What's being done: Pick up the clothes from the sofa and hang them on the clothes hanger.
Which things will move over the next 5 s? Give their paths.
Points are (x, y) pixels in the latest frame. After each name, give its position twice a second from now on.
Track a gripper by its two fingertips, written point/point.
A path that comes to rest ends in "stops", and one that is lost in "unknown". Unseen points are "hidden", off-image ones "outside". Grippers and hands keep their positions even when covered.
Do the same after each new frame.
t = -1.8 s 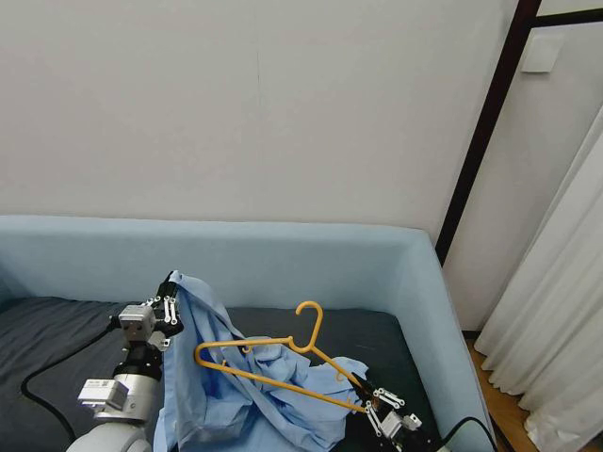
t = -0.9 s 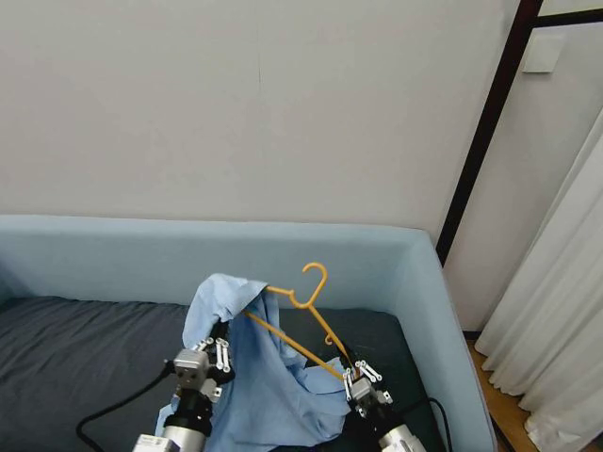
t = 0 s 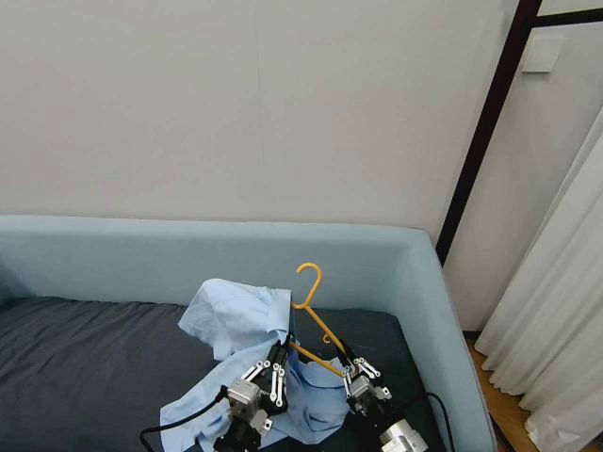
light blue shirt: (257, 370) (266, 356) (265, 356) (258, 349) (256, 350) (253, 350) (251, 348) (249, 347) (249, 349) (251, 357) (253, 364)
orange plastic hanger: (287, 317) (304, 304) (302, 298) (294, 287) (291, 287) (287, 287) (286, 284) (284, 281) (282, 283) (278, 290) (273, 297)
robot's left gripper: (286, 337)/(286, 337) (249, 336)/(250, 336) (250, 341)/(261, 346) (178, 291)/(214, 312) (157, 260)/(191, 289) (168, 266)/(188, 293) (176, 285)/(183, 297) (164, 296)/(164, 297) (150, 295)/(154, 300) (123, 276)/(135, 306) (182, 250)/(195, 287)
robot's right gripper: (341, 344)/(339, 346) (356, 334)/(354, 336) (360, 320)/(358, 322) (355, 310)/(353, 311) (352, 309)/(350, 310) (351, 303)/(349, 304) (349, 305)/(347, 307) (355, 300)/(353, 302) (354, 300)/(352, 301) (364, 294)/(362, 296) (346, 308)/(344, 309)

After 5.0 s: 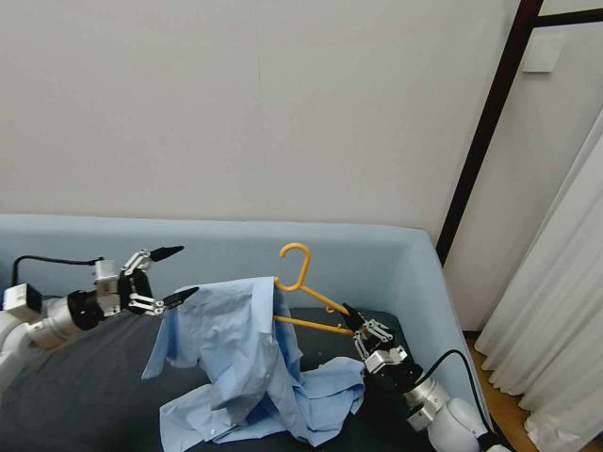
light blue shirt: (253, 364) (253, 368) (254, 371) (254, 375) (254, 371) (250, 368) (240, 365) (240, 364) (236, 362) (233, 360) (232, 360)
orange plastic hanger: (273, 297) (274, 297) (274, 298) (275, 299) (277, 289) (263, 281) (246, 269) (239, 269) (237, 267) stops
robot's left gripper: (182, 250)/(195, 287) (222, 283)/(222, 321) (230, 297)/(228, 317) (232, 309)/(232, 311) (234, 295)/(233, 297) (221, 289)/(221, 292) (201, 281)/(201, 283) (197, 286)/(198, 289) (187, 287)/(188, 290) (190, 283)/(190, 285) (191, 283)/(191, 286)
robot's right gripper: (346, 308)/(344, 309) (341, 311)/(340, 313) (342, 307)/(341, 308) (346, 299)/(345, 300) (357, 301)/(344, 312) (384, 314)/(359, 342) (389, 330)/(363, 356) (376, 355)/(356, 382) (350, 358)/(345, 389) (336, 352)/(333, 380) (324, 366)/(325, 381)

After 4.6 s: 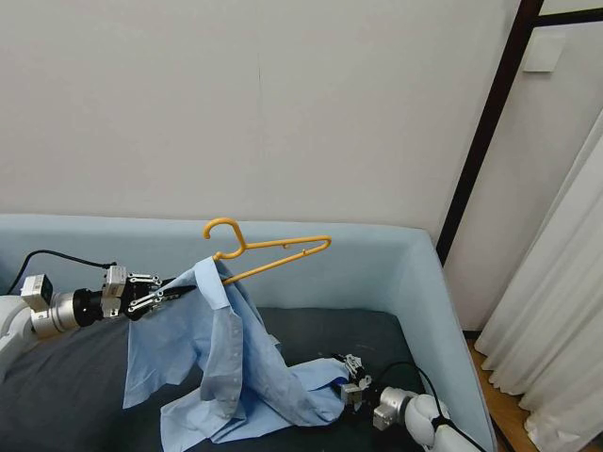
light blue shirt: (232, 360) (232, 360) (237, 356) (244, 351) (254, 345) (264, 339) (270, 327) (273, 312) (265, 304) (259, 311) (261, 326)
orange plastic hanger: (235, 264) (234, 264) (233, 267) (233, 271) (228, 290) (222, 313) (218, 310) (218, 278) (219, 237) (231, 234) (249, 259)
robot's left gripper: (190, 283)/(191, 286) (190, 283)/(191, 286) (186, 284)/(187, 287) (188, 289)/(188, 292) (183, 308)/(183, 311) (173, 324)/(172, 327) (167, 321)/(166, 324) (175, 292)/(176, 294) (178, 255)/(180, 257) (193, 251)/(195, 253) (209, 275)/(211, 278)
robot's right gripper: (334, 354)/(332, 381) (324, 369)/(325, 380) (347, 358)/(347, 358) (381, 293)/(381, 293) (419, 242)/(419, 242) (435, 207)/(434, 207) (452, 190)/(452, 190) (464, 177)/(464, 177) (407, 256)/(407, 256) (357, 339)/(352, 347) (382, 310)/(359, 335)

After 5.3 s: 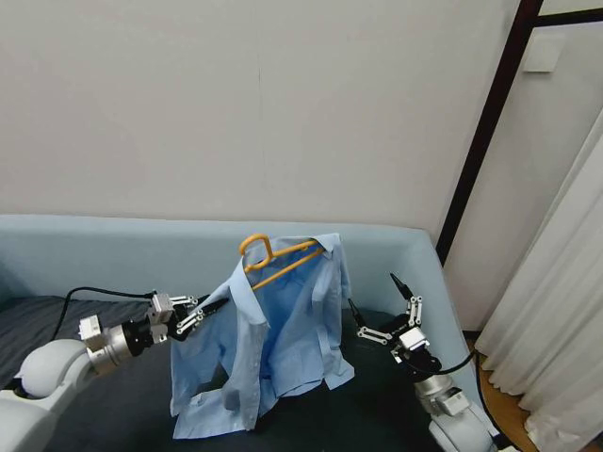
light blue shirt: (262, 335) (264, 342) (266, 348) (267, 353) (268, 348) (271, 341) (268, 347) (269, 368) (283, 383) (293, 389) (294, 389)
orange plastic hanger: (259, 274) (265, 284) (271, 294) (275, 302) (270, 294) (267, 282) (267, 290) (278, 319) (295, 343) (311, 353) (314, 352)
robot's left gripper: (224, 298)/(225, 300) (239, 323)/(240, 325) (240, 323)/(241, 325) (239, 324)/(240, 326) (231, 315)/(232, 317) (232, 308)/(233, 310) (222, 291)/(223, 293) (231, 330)/(230, 333) (248, 341)/(248, 345) (267, 347)/(266, 350) (267, 343)/(267, 346)
robot's right gripper: (390, 277)/(352, 299) (360, 280)/(331, 298) (350, 281)/(340, 288) (341, 283)/(341, 283) (319, 315)/(319, 315) (317, 330)/(314, 335) (343, 322)/(333, 356) (377, 294)/(363, 333) (371, 332)/(368, 376) (363, 344)/(362, 380) (374, 363)/(375, 374)

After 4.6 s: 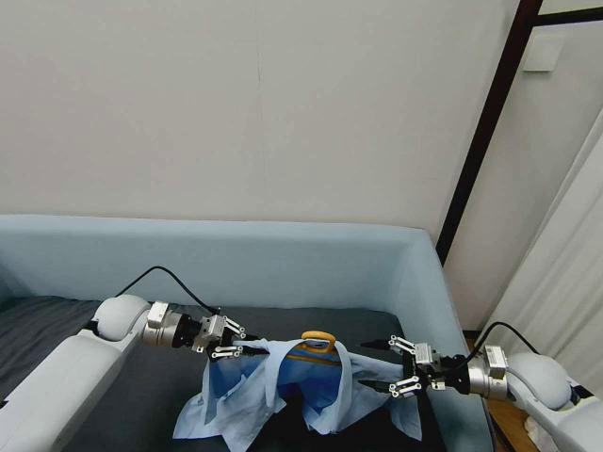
light blue shirt: (295, 390) (294, 389) (301, 369) (318, 328) (344, 280) (365, 261) (385, 250) (428, 212) (484, 169) (515, 180) (520, 190)
orange plastic hanger: (315, 354) (314, 351) (312, 326) (321, 260) (338, 188) (356, 159) (389, 140) (451, 98) (520, 55) (579, 64) (586, 69)
robot's left gripper: (266, 346)/(266, 349) (267, 343)/(267, 346) (263, 324)/(262, 334) (209, 231)/(224, 256) (213, 270)/(235, 299) (232, 262)/(264, 279) (231, 278)/(263, 296) (230, 283)/(262, 300) (220, 286)/(252, 303) stops
robot's right gripper: (365, 348)/(364, 379) (376, 365)/(376, 371) (371, 347)/(370, 350) (391, 285)/(390, 287) (413, 208)/(411, 211) (417, 200)/(415, 202) (440, 183)/(437, 184) (507, 140)/(503, 141) (566, 113)/(560, 114) outside/(600, 127) (598, 130)/(592, 131)

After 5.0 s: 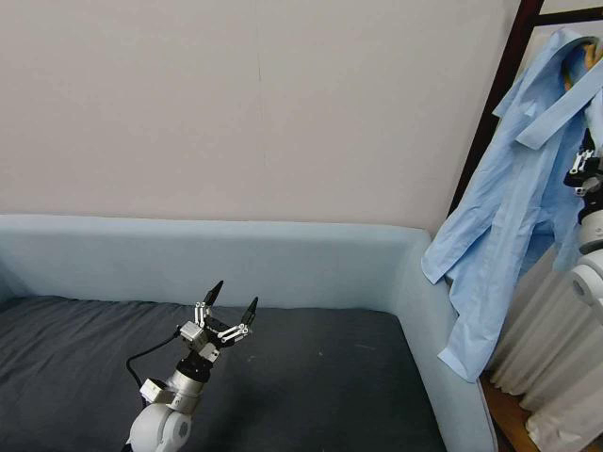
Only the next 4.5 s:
light blue shirt: (520, 190) (521, 209) (524, 197) (515, 188) (506, 179) (500, 173) (499, 176) (498, 179) (491, 177) (493, 173)
orange plastic hanger: (586, 69) (597, 84) (579, 63) (567, 59) (554, 56) (544, 53) (541, 58) (540, 62) (534, 66) (535, 67)
robot's left gripper: (222, 284)/(254, 299) (226, 281)/(257, 296) (223, 281)/(254, 296) (215, 280)/(246, 294) (211, 274)/(242, 288) (210, 274)/(241, 288) (205, 274)/(236, 288) (206, 276)/(238, 290) (206, 277)/(237, 291) (175, 275)/(211, 277)
robot's right gripper: (598, 130)/(592, 131) (601, 137)/(597, 137) (578, 119)/(572, 119) (534, 105)/(530, 106) (539, 93)/(534, 94) (543, 85)/(539, 86) (545, 89)/(541, 89) (540, 95)/(536, 95) (510, 85)/(488, 86) (453, 182)/(416, 187)

